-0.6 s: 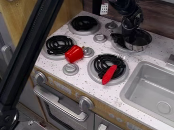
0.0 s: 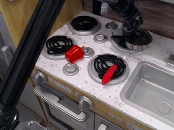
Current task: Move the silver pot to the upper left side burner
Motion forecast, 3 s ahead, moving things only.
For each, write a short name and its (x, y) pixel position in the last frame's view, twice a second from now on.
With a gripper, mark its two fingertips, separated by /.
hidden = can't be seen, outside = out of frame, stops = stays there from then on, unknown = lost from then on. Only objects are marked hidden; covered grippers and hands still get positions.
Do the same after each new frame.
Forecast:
silver pot: (138, 40) (138, 40) (113, 30) (97, 31) (84, 30) stops
robot gripper: (125, 45)/(129, 42) (124, 44)/(128, 41) (100, 32)/(105, 30) (83, 34)/(88, 31) (72, 34)/(77, 31) (71, 31)/(79, 29) (68, 31)/(82, 29)

